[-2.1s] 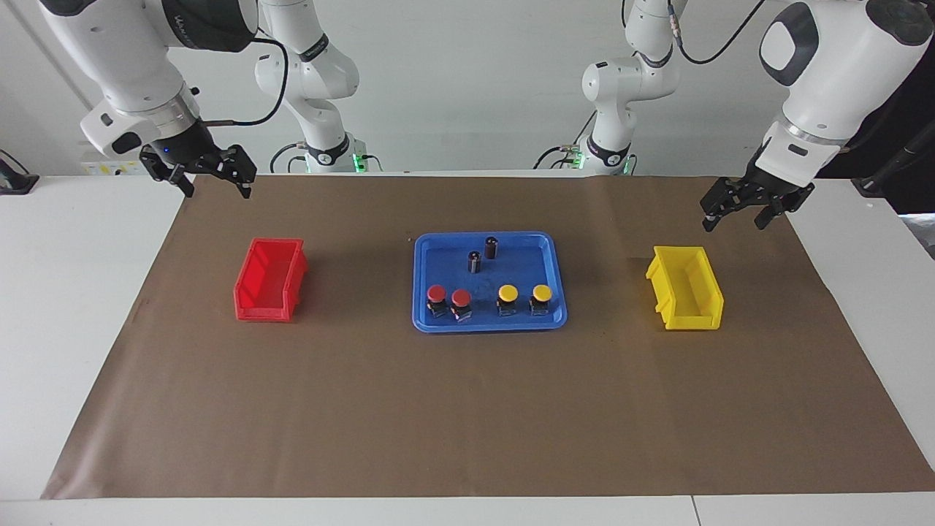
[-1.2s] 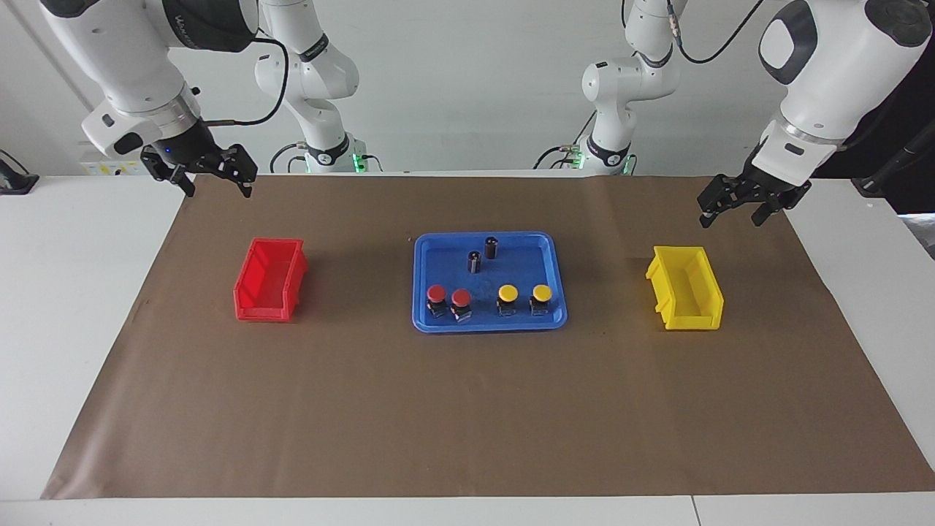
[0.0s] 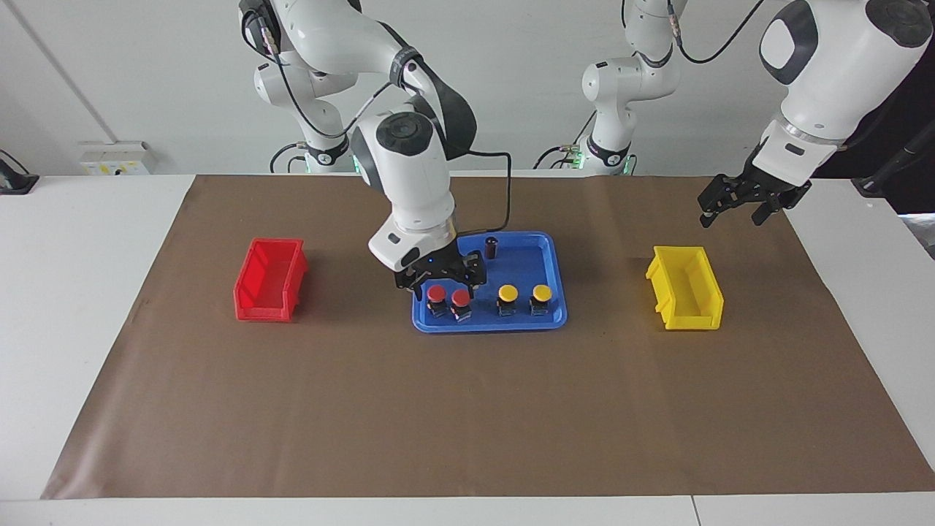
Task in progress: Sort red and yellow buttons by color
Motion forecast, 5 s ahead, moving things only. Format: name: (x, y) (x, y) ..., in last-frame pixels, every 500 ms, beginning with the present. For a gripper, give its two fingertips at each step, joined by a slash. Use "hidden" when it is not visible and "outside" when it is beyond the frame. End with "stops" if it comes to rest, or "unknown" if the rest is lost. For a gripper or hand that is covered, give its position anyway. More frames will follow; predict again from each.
red push button: (460, 304) (460, 304) (461, 304) (462, 304) (462, 303) (437, 297) (367, 279) (272, 256) (262, 262) (266, 262) (273, 262)
robot's left gripper: (707, 223)/(756, 221) (706, 223)/(753, 221) (704, 222)/(752, 220) (704, 222)/(751, 220) (703, 222)/(751, 220) (658, 221)/(700, 222) (558, 240)/(591, 243) (527, 272)/(558, 275) (515, 288)/(544, 290) (517, 285)/(547, 287) (535, 292)/(566, 294)
robot's right gripper: (419, 296)/(467, 294) (439, 313)/(480, 309) (449, 312)/(483, 308) (451, 307)/(481, 303) (454, 306)/(474, 302) (452, 302)/(468, 300) (345, 279)/(363, 277) (252, 253)/(269, 251) (253, 261)/(269, 260) (261, 263)/(276, 261) (266, 263)/(281, 261)

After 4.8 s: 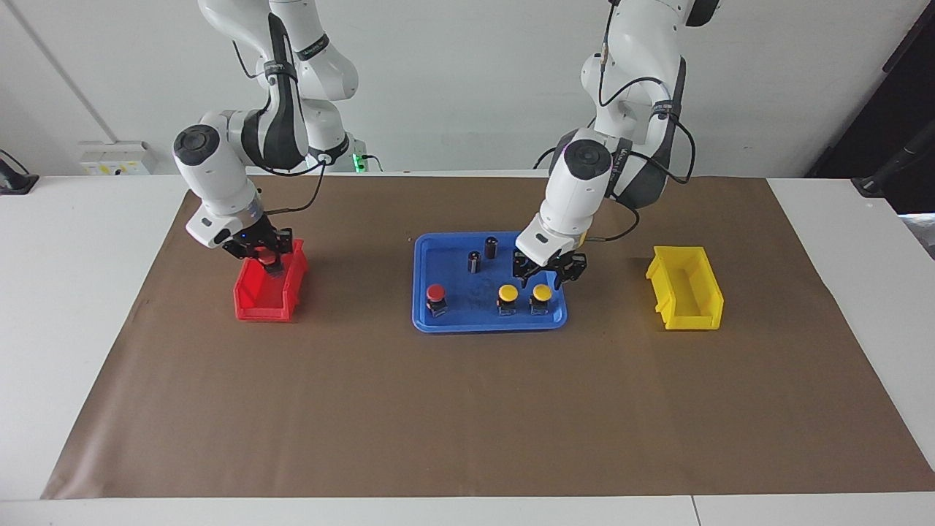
yellow push button: (541, 300) (541, 300) (541, 300) (541, 300) (540, 298) (572, 272) (672, 254) (701, 256) (697, 269) (687, 276) (685, 280)
robot's left gripper: (524, 286)/(554, 288) (539, 297)/(569, 299) (534, 296)/(564, 298) (527, 293)/(557, 295) (531, 293)/(548, 295) (542, 268)/(560, 269) (679, 242)/(700, 244) (697, 246)/(717, 248) (694, 260)/(712, 263) (681, 270)/(699, 272) (679, 276)/(696, 278)
robot's right gripper: (264, 263)/(279, 262) (268, 262)/(283, 260) (272, 262)/(286, 260) (266, 262)/(292, 259) (261, 259)/(288, 256) (251, 249)/(277, 246) (311, 246)/(340, 243) (425, 283)/(453, 280) (423, 304)/(451, 301) stops

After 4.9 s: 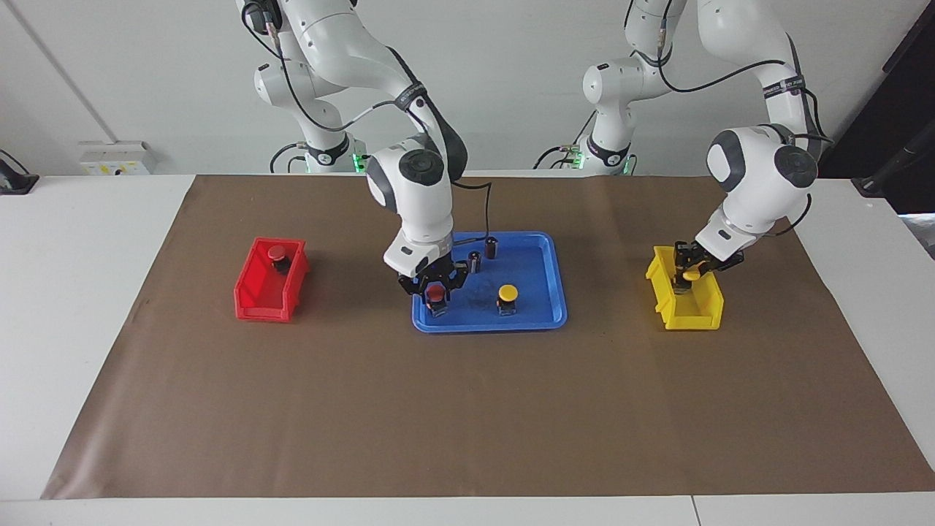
red push button: (435, 300) (436, 298) (416, 288) (338, 283) (267, 285) (260, 287) (264, 290) stops
robot's left gripper: (680, 274)/(697, 276) (680, 276)/(698, 278) (684, 273)/(703, 275) (684, 274)/(704, 275) (689, 265)/(719, 266) (600, 272)/(629, 273) (527, 273)/(555, 273) (495, 268)/(527, 268) (486, 295)/(517, 294) (491, 300)/(519, 299) (494, 298)/(511, 298)
robot's right gripper: (424, 302)/(447, 299) (429, 299)/(447, 296) (414, 289)/(432, 288) (330, 281)/(352, 279) (252, 283)/(273, 281) (245, 285)/(265, 282) (249, 289)/(268, 286) (255, 290)/(274, 288) (255, 290)/(277, 287) (253, 287)/(278, 284) (242, 271)/(268, 266)

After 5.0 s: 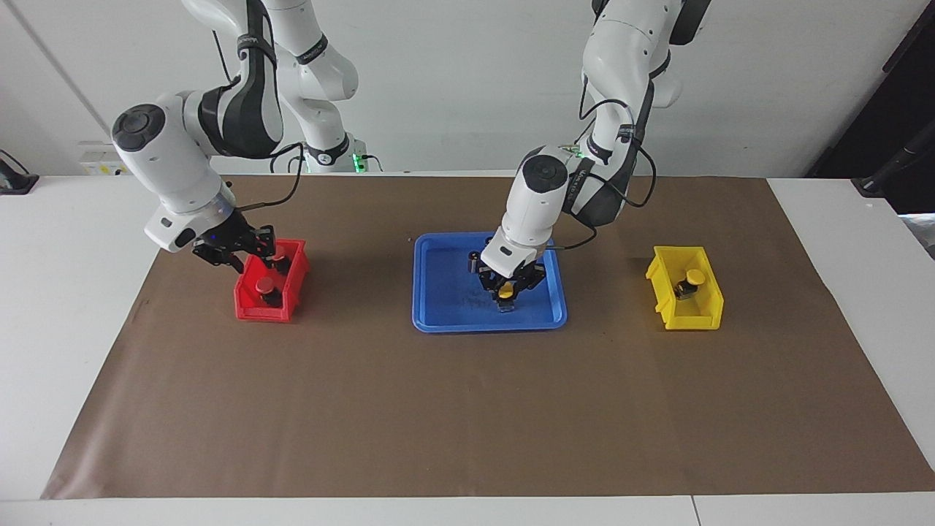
yellow push button: (505, 297) (611, 273) (696, 268) (702, 280) (704, 291) (697, 294) (694, 298) stops
robot's left gripper: (494, 297)/(511, 296) (569, 249)/(588, 249) (691, 264)/(711, 265) (679, 282)/(698, 283) (697, 289)/(716, 290) (692, 291)/(710, 292) (686, 298)/(704, 299) (681, 301)/(698, 302) stops
robot's right gripper: (243, 268)/(269, 263) (234, 206)/(272, 200) (193, 185)/(247, 182) (178, 195)/(231, 194) (178, 203)/(230, 201) (175, 198)/(229, 197) (179, 199)/(232, 197) stops

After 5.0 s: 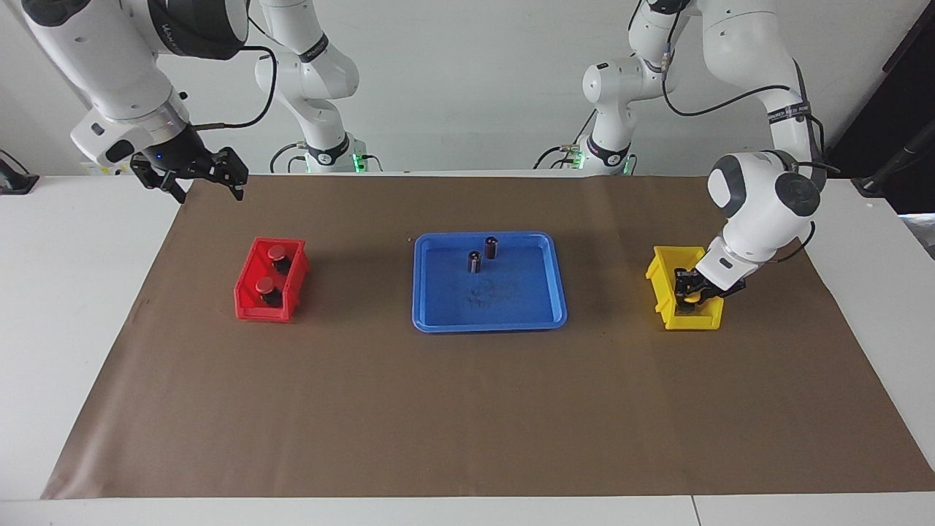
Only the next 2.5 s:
robot's left gripper: (679, 301)/(699, 302) (678, 301)/(699, 302) (679, 300)/(701, 302) (684, 298)/(707, 299) (692, 279)/(725, 282) (686, 242)/(734, 245)

